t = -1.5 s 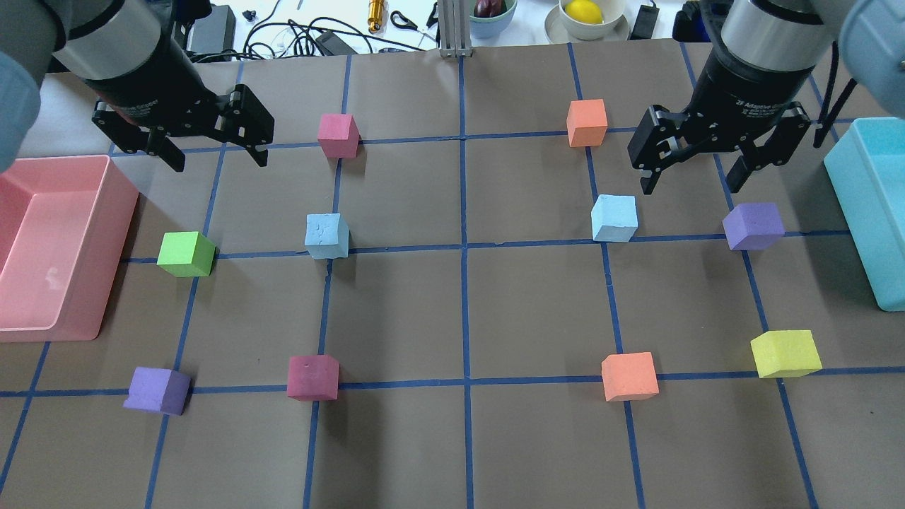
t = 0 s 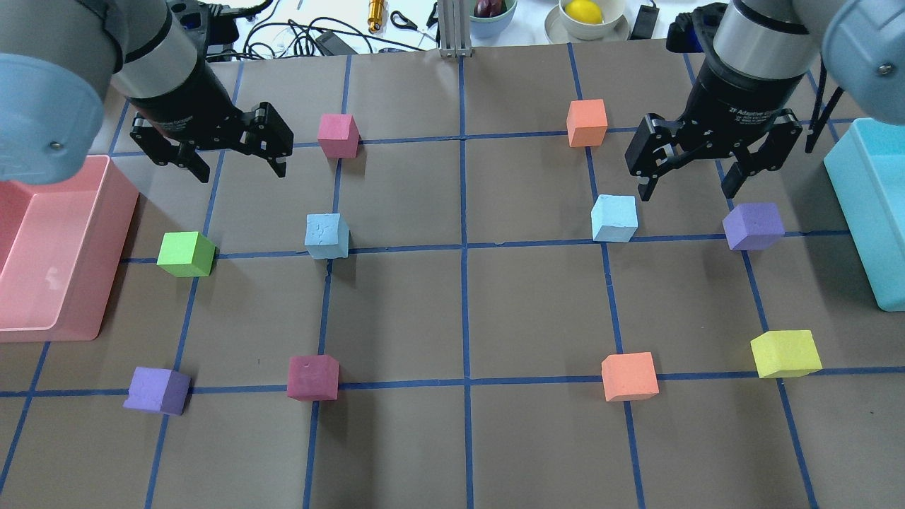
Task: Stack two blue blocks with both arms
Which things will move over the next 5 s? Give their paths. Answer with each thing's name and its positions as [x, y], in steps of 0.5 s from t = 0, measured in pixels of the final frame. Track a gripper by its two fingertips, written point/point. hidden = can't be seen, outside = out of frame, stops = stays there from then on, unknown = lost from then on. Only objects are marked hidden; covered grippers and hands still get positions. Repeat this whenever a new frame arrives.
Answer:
light blue block: [327, 236] [327, 236] [327, 236] [327, 236] [327, 236] [326, 236] [325, 236] [325, 231] [320, 217] [307, 186] [303, 179]
light blue block: [614, 218] [614, 218] [614, 218] [614, 218] [614, 218] [612, 218] [611, 218] [558, 219] [509, 238] [470, 274] [464, 279]
robot's left gripper: [213, 178]/[282, 172] [253, 188]/[311, 183] [283, 207]/[334, 202] [293, 225]/[342, 220] [297, 229]/[345, 225] [299, 235]/[346, 230] [302, 236]/[347, 232] [313, 232]/[340, 229] [304, 207]/[331, 204] [293, 185]/[323, 182] [292, 179]/[321, 177]
robot's right gripper: [646, 195]/[722, 193] [640, 200]/[715, 198] [625, 177]/[691, 175] [610, 173]/[666, 170] [600, 193]/[652, 190] [594, 207]/[643, 205] [597, 211]/[627, 211] [554, 206]/[585, 207] [478, 241]/[507, 243] [454, 269]/[483, 269] [452, 271]/[480, 271]

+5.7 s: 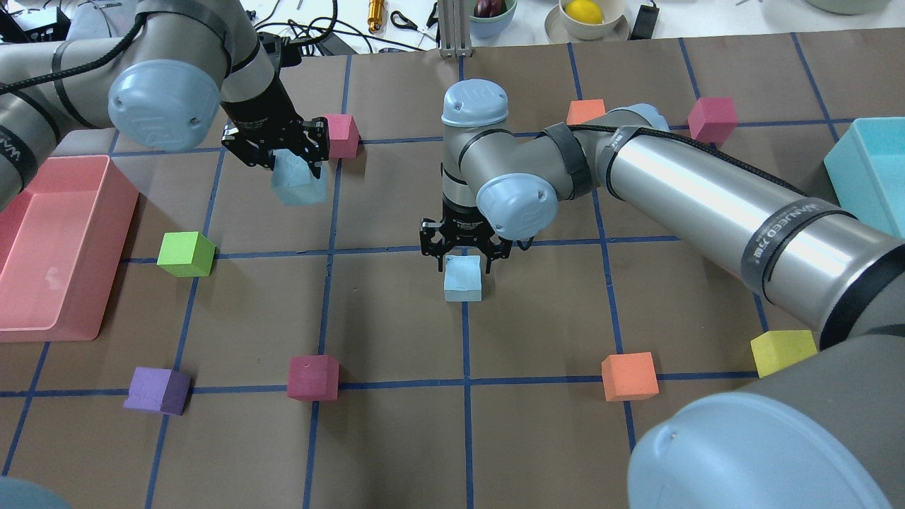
light blue block: [298, 178] [310, 184] [331, 195] [416, 239] [445, 250] [458, 260] stops
robot's left gripper: [285, 179]/[316, 176] [283, 181]/[315, 178] [319, 195]/[351, 192] [399, 236]/[432, 233] [434, 248]/[465, 244] [442, 257]/[472, 253] [447, 265]/[477, 262] [441, 246]/[487, 240] [392, 209]/[449, 203] [281, 165]/[345, 162] [201, 138]/[272, 129]
robot's right gripper: [447, 266]/[488, 268] [468, 222]/[523, 229] [564, 176]/[626, 172] [638, 173]/[705, 166] [655, 195]/[730, 187] [660, 183]/[737, 174] [655, 185]/[732, 177] stops

